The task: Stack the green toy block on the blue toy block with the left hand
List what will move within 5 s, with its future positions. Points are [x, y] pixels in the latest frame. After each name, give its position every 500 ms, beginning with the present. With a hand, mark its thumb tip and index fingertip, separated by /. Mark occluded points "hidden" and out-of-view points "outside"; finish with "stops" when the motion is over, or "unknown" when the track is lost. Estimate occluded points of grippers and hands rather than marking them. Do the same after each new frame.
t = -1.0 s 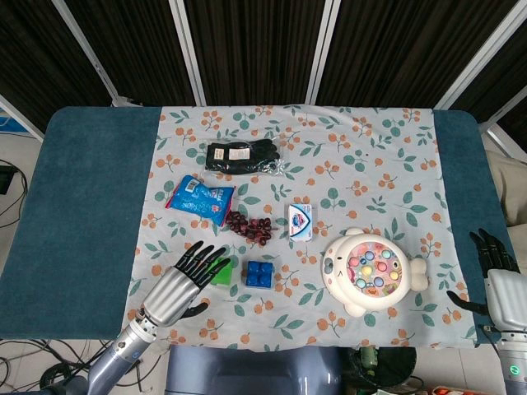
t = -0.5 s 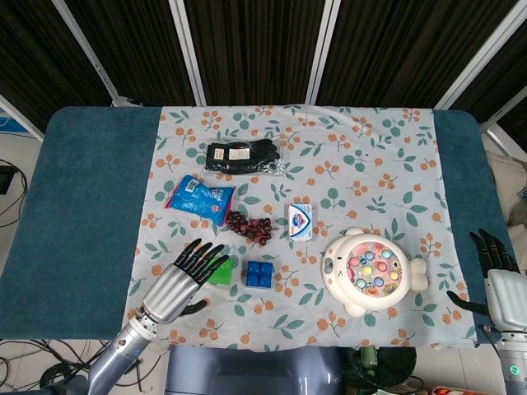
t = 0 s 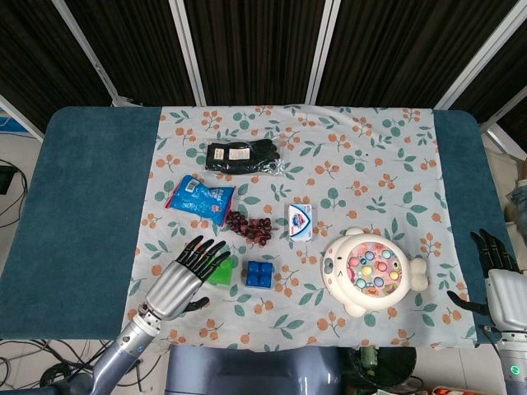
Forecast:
green toy block: [219, 271] [219, 271] [219, 271] [219, 271] [220, 271] [224, 269] [237, 265] [255, 261] stops
left robot hand: [209, 300]/[231, 252] [203, 289]/[222, 239] [213, 286]/[233, 242] [217, 284]/[234, 250] [218, 284]/[233, 254] [222, 283]/[236, 254] [233, 280]/[248, 249] [249, 278]/[266, 245] [253, 275]/[271, 242] [252, 276]/[270, 243] [250, 278]/[268, 246]

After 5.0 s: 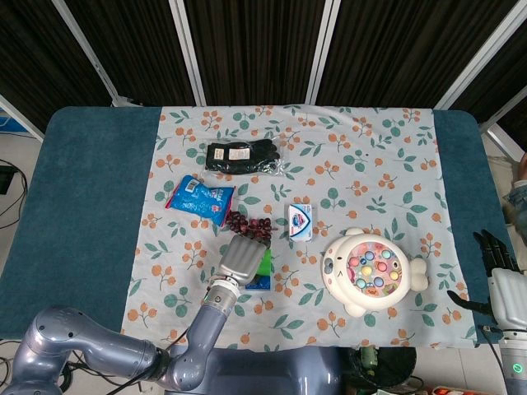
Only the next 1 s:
left robot hand: [250, 278]/[268, 246] [250, 280]/[272, 239] [235, 273]/[257, 221]

